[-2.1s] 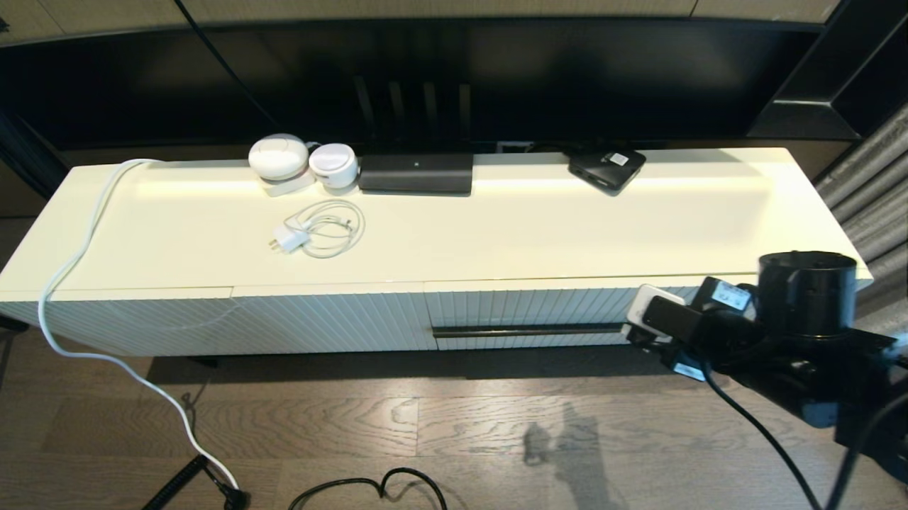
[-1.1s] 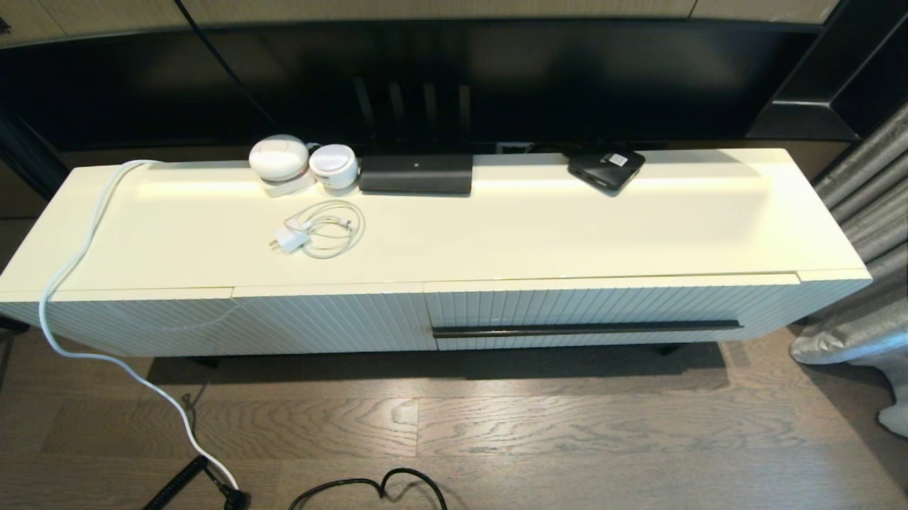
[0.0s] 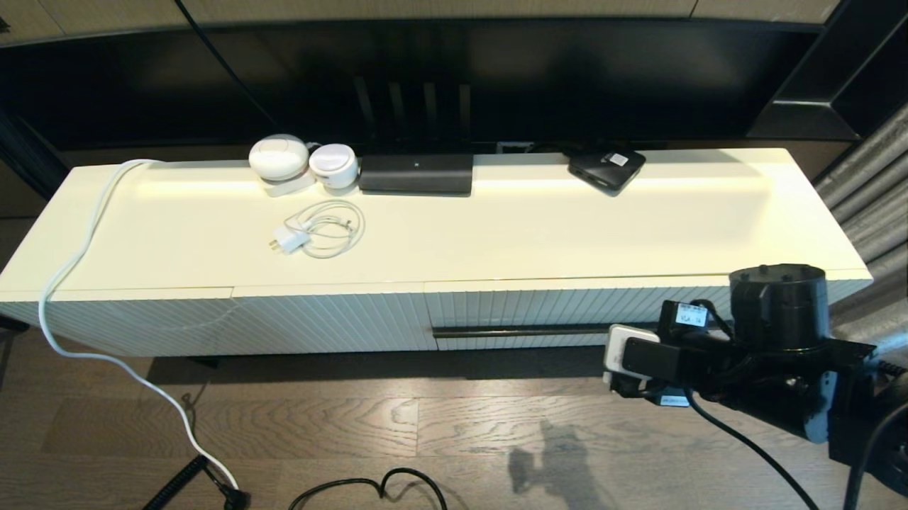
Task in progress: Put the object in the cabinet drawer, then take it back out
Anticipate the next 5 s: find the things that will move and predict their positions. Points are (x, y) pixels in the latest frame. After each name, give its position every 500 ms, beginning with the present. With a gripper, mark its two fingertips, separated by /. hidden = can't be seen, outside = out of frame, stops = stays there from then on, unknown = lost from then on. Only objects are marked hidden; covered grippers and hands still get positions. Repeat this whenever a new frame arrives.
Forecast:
robot's right gripper: (619, 337)/(620, 335) (607, 397)/(611, 353) (603, 435)/(604, 373) (591, 436)/(593, 371) (581, 425)/(584, 362) (576, 412)/(581, 351) (573, 402)/(579, 345) (572, 397)/(579, 342) (573, 388)/(579, 333) (566, 377)/(573, 323) (567, 377)/(574, 325)

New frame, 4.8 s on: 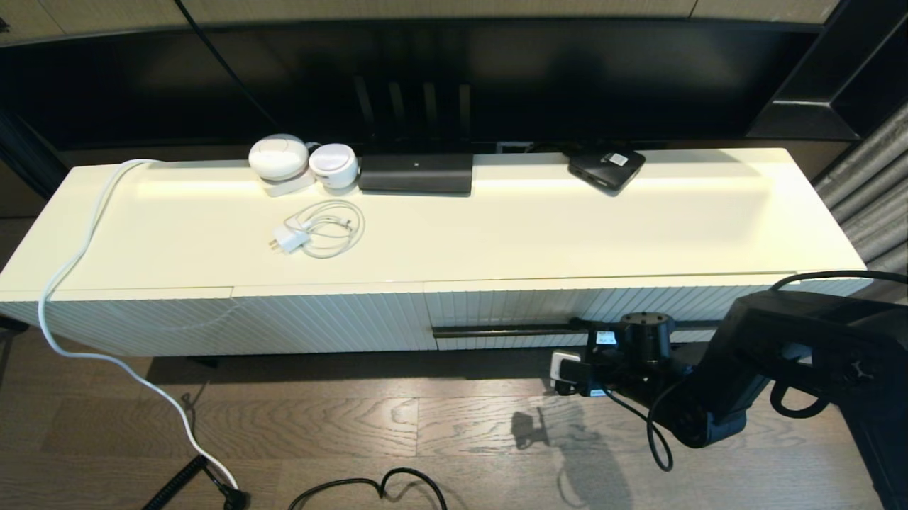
robot's right gripper: (566, 376)/(573, 323) (567, 381)/(574, 329) (570, 390)/(576, 337) (577, 405)/(581, 350) (585, 424)/(587, 366) (589, 425)/(591, 364) (637, 417)/(641, 365) (737, 408)/(737, 406) (705, 352)/(706, 351) (647, 311)/(647, 309) (633, 303)/(633, 302)

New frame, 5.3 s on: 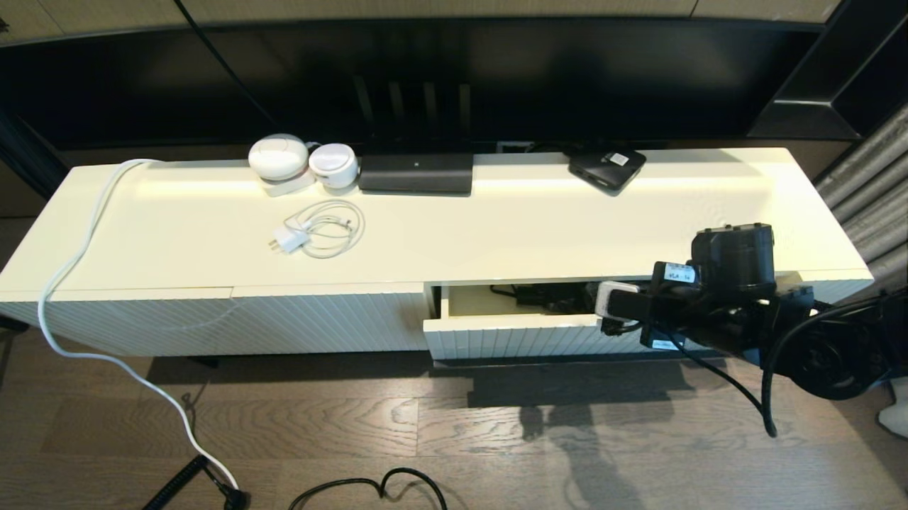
white ribbed cabinet drawer: (609, 322) (609, 322) (609, 322) (609, 322) (609, 322) (609, 323) (610, 327) (612, 332) (614, 337) (617, 343) (618, 345)
black folded umbrella: (603, 292) (603, 292) (603, 292) (603, 292) (603, 292) (604, 293) (606, 301) (609, 310) (611, 319) (614, 325) (615, 328)
robot's right gripper: (630, 298)/(630, 297) (623, 297)/(624, 296) (617, 293)/(617, 292) (614, 287)/(614, 286) (616, 295)/(616, 294) (618, 306)/(618, 304) (622, 323)/(622, 322) (627, 336)/(627, 335) (637, 354)/(637, 352) (646, 368)/(646, 366) (651, 380)/(651, 379)

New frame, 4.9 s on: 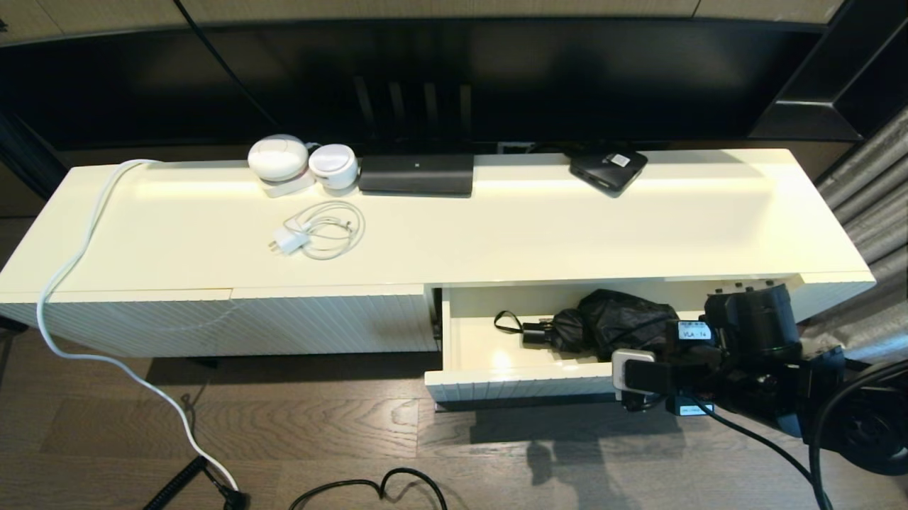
robot's right gripper: (650, 377)/(650, 376) (658, 391)/(658, 390) (668, 407)/(668, 406) (670, 389)/(670, 388) (718, 370)/(718, 368) (743, 341)/(743, 339) (670, 324)/(670, 323) (640, 329)/(640, 327) (631, 346)/(631, 345) (630, 351)/(630, 349) (637, 364)/(637, 362)

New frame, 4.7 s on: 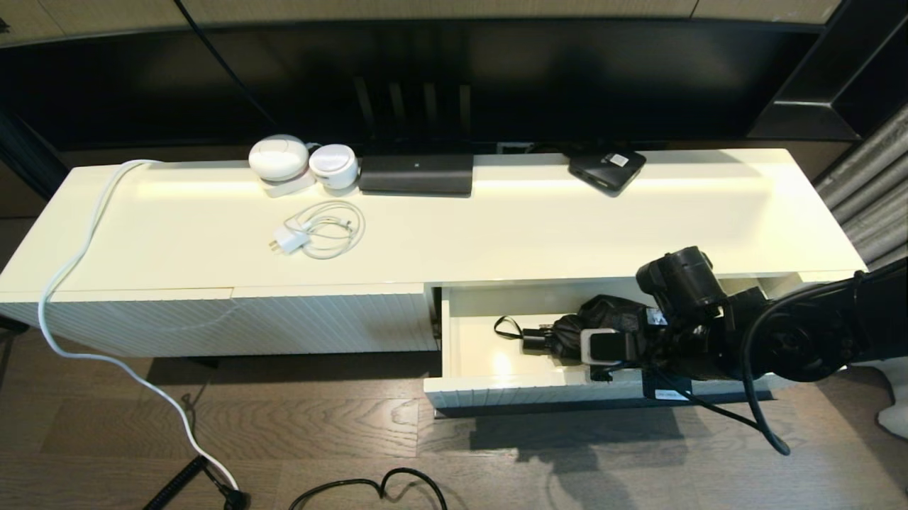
black folded umbrella: (616, 334) (617, 336) (619, 343) (620, 353) stops
robot's right gripper: (635, 359)/(634, 358) (639, 371)/(639, 370) (646, 390)/(646, 389) (654, 410)/(654, 408) (663, 421)/(663, 419) (662, 390)/(662, 388) (685, 358)/(685, 356) (697, 376)/(691, 342) (650, 390)/(644, 332) (642, 396)/(637, 332) (644, 403)/(638, 337)

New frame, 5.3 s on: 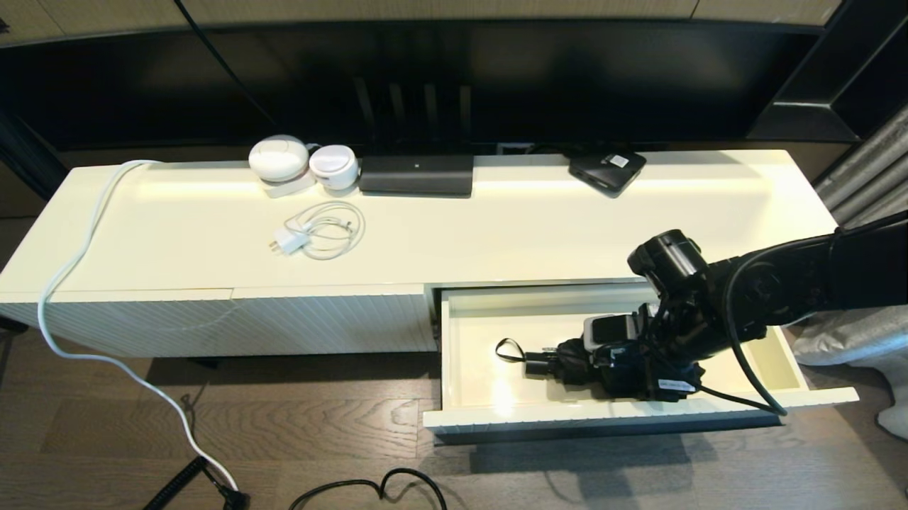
black folded umbrella: (621, 358) (621, 358) (621, 358) (621, 358) (621, 358) (621, 359) (621, 361) (645, 356) (650, 313) (653, 267) (655, 221)
robot's right gripper: (645, 406)/(639, 341) (643, 401)/(638, 337) (650, 395)/(643, 330) (646, 389)/(638, 326) (644, 388)/(637, 329) (639, 377)/(635, 344) (636, 368)/(635, 367) (664, 362)/(664, 360) (711, 330)/(711, 328) (762, 242)/(762, 239) (683, 221)/(684, 219)

